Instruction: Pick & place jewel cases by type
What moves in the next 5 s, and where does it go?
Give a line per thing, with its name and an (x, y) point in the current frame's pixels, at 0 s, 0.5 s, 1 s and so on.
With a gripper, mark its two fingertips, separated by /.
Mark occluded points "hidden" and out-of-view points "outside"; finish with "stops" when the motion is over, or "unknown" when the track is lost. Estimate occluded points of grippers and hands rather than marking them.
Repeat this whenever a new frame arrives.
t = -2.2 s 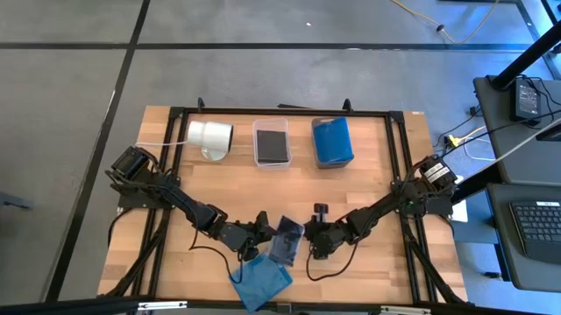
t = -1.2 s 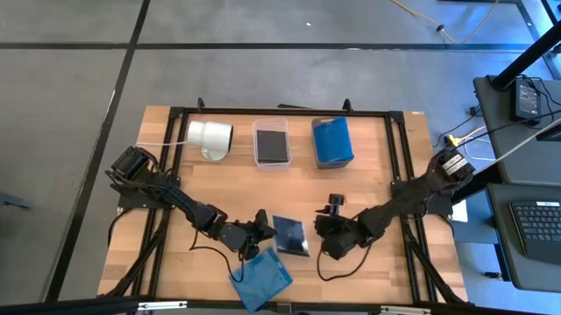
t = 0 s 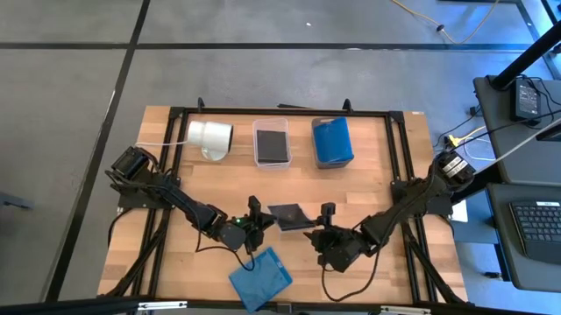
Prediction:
black CD jewel case: (290, 218) (289, 217) (288, 218) (291, 211) (284, 176) (276, 155) (269, 142) (270, 144) stops
robot's left gripper: (277, 218)/(277, 219) (277, 218)/(277, 219) (277, 219)/(277, 221) (269, 218)/(270, 225) (267, 227)/(268, 235) (268, 228)/(268, 236) stops
robot's right gripper: (304, 232)/(304, 222) (302, 229)/(303, 220) (302, 225)/(302, 223) (304, 220)/(305, 217) (301, 184)/(302, 182) (282, 158)/(284, 155) (275, 150)/(276, 148) (275, 153)/(276, 149) (272, 157)/(276, 149) (269, 162)/(274, 151) (278, 233)/(272, 221)

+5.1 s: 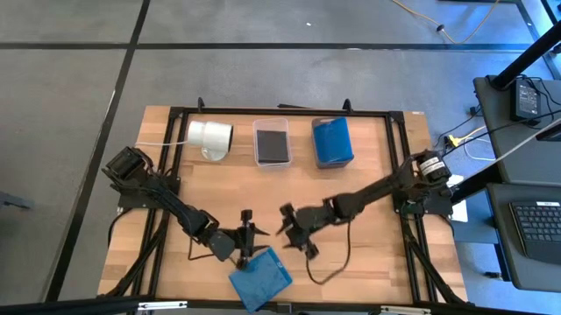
blue Blu-ray case: (260, 279) (260, 280) (262, 278) (267, 264) (266, 248) (264, 238) (267, 230) (272, 220) stops
robot's left gripper: (270, 235)/(269, 244) (274, 246)/(273, 255) (274, 246)/(272, 255) (274, 242)/(273, 251) (271, 232)/(272, 241) (262, 250)/(261, 258) (258, 247)/(257, 256) (255, 241)/(254, 249) (261, 241)/(261, 249) stops
robot's right gripper: (282, 246)/(275, 234) (275, 263)/(268, 251) (274, 272)/(266, 262) (281, 249)/(275, 237) (281, 238)/(278, 226) (282, 234)/(279, 223) (277, 224)/(277, 213) (278, 218)/(277, 206) (277, 203)/(276, 193) (277, 208)/(276, 199) (277, 210)/(276, 202)

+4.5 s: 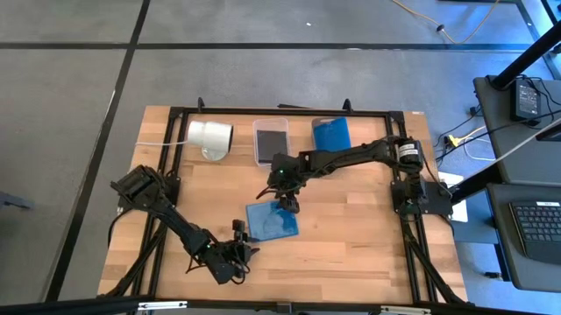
blue Blu-ray case: (272, 220) (272, 220) (275, 223) (277, 225) (276, 225) (271, 220) (264, 211) stops
robot's left gripper: (260, 241)/(260, 248) (261, 239)/(261, 247) (263, 233)/(263, 240) (263, 232)/(263, 239) (262, 235)/(262, 242) (262, 242)/(262, 249) (263, 235)/(264, 243) (259, 228)/(259, 229) (261, 223)/(261, 223) (262, 221)/(262, 226) (263, 217)/(264, 233)
robot's right gripper: (277, 208)/(276, 199) (277, 210)/(276, 202) (281, 221)/(280, 213) (281, 222)/(280, 214) (283, 225)/(282, 223) (279, 216)/(278, 215) (274, 206)/(274, 204) (272, 208)/(272, 207) stops

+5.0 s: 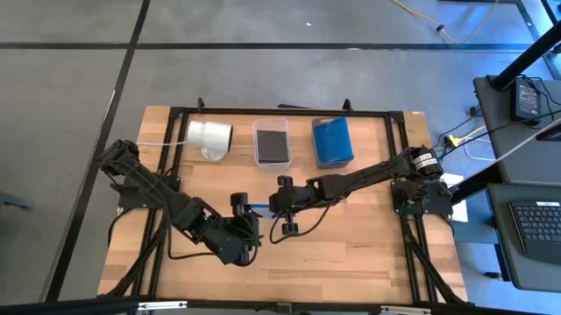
blue Blu-ray case: (262, 211) (262, 211) (261, 212) (260, 212) (260, 212) (267, 209) (286, 220) (312, 234) (330, 220) (320, 179) (320, 178)
robot's left gripper: (263, 217)/(264, 233) (260, 200)/(262, 215) (256, 197)/(258, 210) (249, 199)/(251, 211) (250, 206)/(251, 210) (250, 209)/(250, 211) (261, 217)/(261, 219) (278, 233)/(278, 234) (300, 219)/(300, 220) (295, 185)/(295, 187) (295, 187)/(295, 189)
robot's right gripper: (271, 210)/(271, 208) (271, 210)/(271, 208) (269, 210)/(269, 208) (268, 211)/(267, 209) (268, 211)/(268, 209) (272, 210)/(272, 206) (303, 207)/(303, 202) (343, 207)/(343, 202) (356, 200)/(356, 195) (347, 185)/(348, 180) (333, 200)/(334, 195)

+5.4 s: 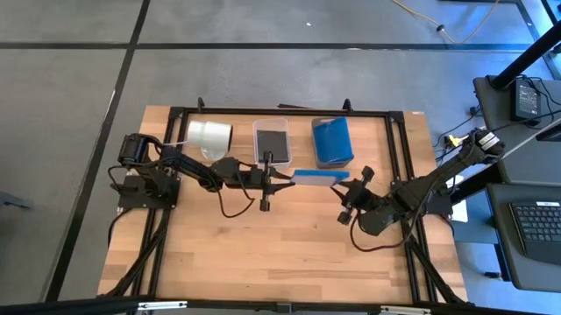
blue Blu-ray case: (320, 178) (320, 180) (322, 186) (322, 190) (321, 189) (321, 188) (327, 168) (337, 135) (338, 134) (336, 137) (334, 139)
robot's left gripper: (295, 181)/(295, 183) (295, 182)/(295, 184) (295, 189)/(295, 191) (295, 188)/(295, 190) (295, 186)/(295, 189) (296, 184)/(295, 188) (292, 166)/(294, 178) (292, 176)/(292, 189) stops
robot's right gripper: (331, 187)/(334, 182) (328, 193)/(333, 181) (327, 198)/(332, 185) (323, 201)/(327, 187) (324, 200)/(326, 192) (325, 198)/(326, 194) (328, 189)/(329, 186) (348, 155)/(350, 153) (349, 158)/(351, 157) (345, 160)/(347, 160) (350, 155)/(355, 153)

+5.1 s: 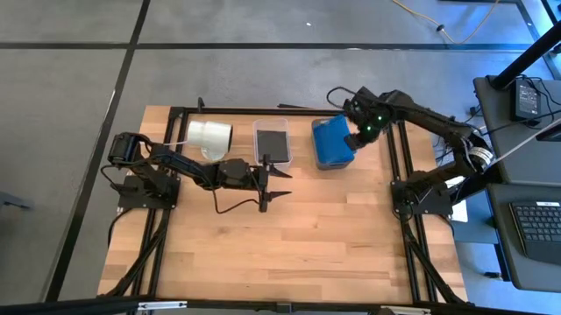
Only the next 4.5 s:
robot's left gripper: (292, 178)/(292, 191) (280, 188)/(277, 201) (248, 177)/(245, 189) (236, 174)/(234, 186) (227, 171)/(225, 183) stops
robot's right gripper: (352, 151)/(357, 149) (349, 131)/(353, 125) (343, 159)/(344, 152) (346, 170)/(346, 162) (353, 168)/(354, 160) (352, 165)/(353, 158) stops

